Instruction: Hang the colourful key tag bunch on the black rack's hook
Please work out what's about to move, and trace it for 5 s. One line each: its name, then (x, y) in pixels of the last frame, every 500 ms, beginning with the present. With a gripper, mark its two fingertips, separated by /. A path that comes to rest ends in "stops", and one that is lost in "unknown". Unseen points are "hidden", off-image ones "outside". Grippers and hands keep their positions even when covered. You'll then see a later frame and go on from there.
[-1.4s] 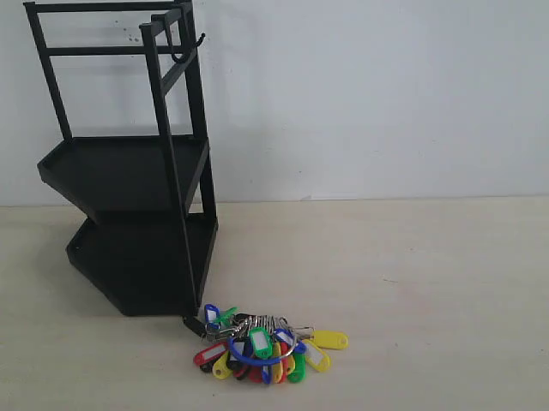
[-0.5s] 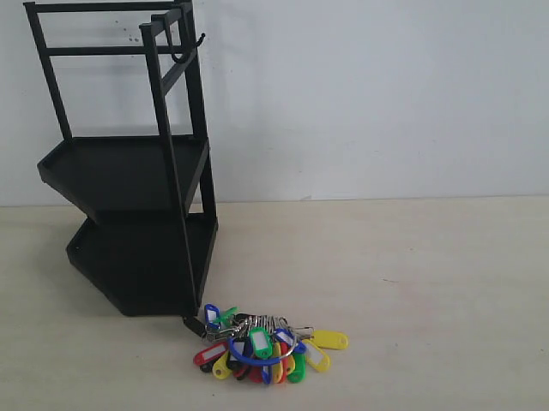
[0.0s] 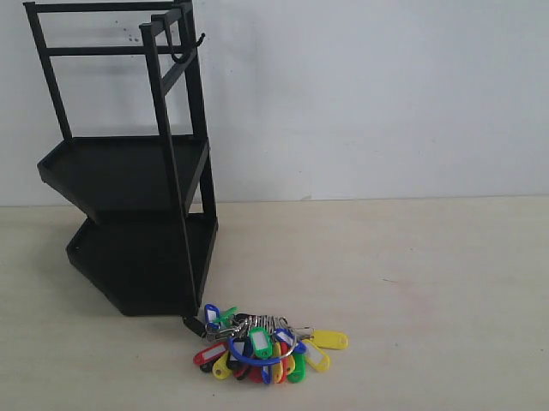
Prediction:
robot's right gripper: outside outside outside (487, 409)/(488, 409) (506, 235)/(507, 235) (352, 205)/(352, 205) (216, 297)/(216, 296) (225, 346)/(225, 346) (215, 348)/(215, 348) (301, 330)/(301, 330) (222, 403)/(235, 358)

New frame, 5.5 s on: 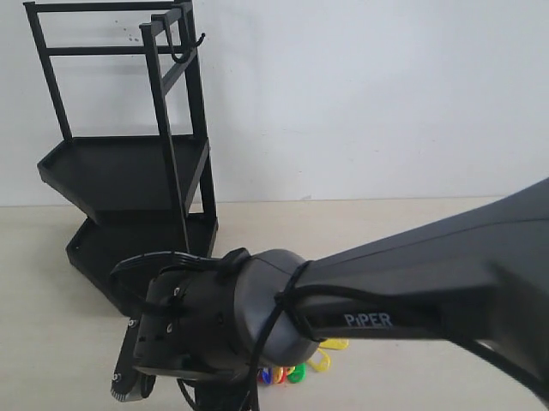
colourful key tag bunch: (262, 345) (262, 345) (262, 345) (262, 345) (264, 344) (274, 340) (280, 338) (284, 328) (261, 279) (251, 215) (279, 166)
robot's right gripper: (237, 392)/(246, 348) (240, 383)/(245, 340) (239, 383)/(244, 340) (231, 385)/(238, 342) (233, 388)/(237, 346) (259, 361)/(264, 323) (266, 342)/(267, 338) (266, 297)/(268, 293) (267, 231)/(270, 229) (294, 159)/(298, 159) (314, 113)/(318, 114)

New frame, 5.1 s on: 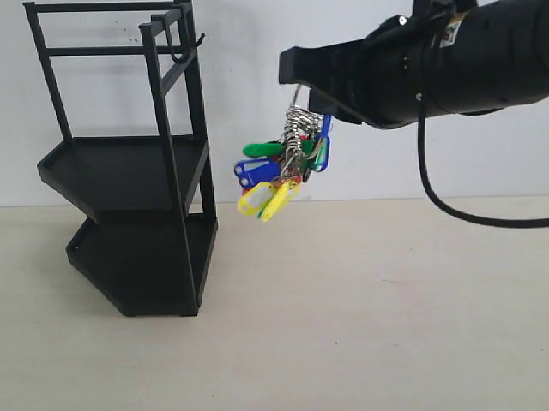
colourful key tag bunch: (287, 157) (294, 148) (261, 156) (262, 144) (240, 130) (255, 125) (237, 169) (252, 122) (215, 130) (220, 131) (202, 140)
robot's right gripper: (310, 101)/(314, 102) (309, 90)/(314, 91) (279, 98)/(284, 98) (308, 84)/(312, 84) (266, 67)/(271, 67) (280, 41)/(284, 41) (276, 99)/(280, 98) (252, 52)/(256, 51) (220, 54)/(223, 53) (210, 55)/(214, 54) (195, 69)/(198, 68)

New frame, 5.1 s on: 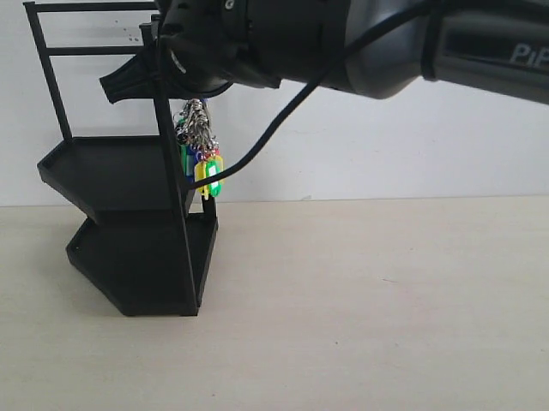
robot's right gripper: (193, 74)/(197, 72) (163, 75)/(196, 64) (189, 50)/(232, 37) (301, 34)/(302, 34) (454, 30)/(455, 30) outside stops

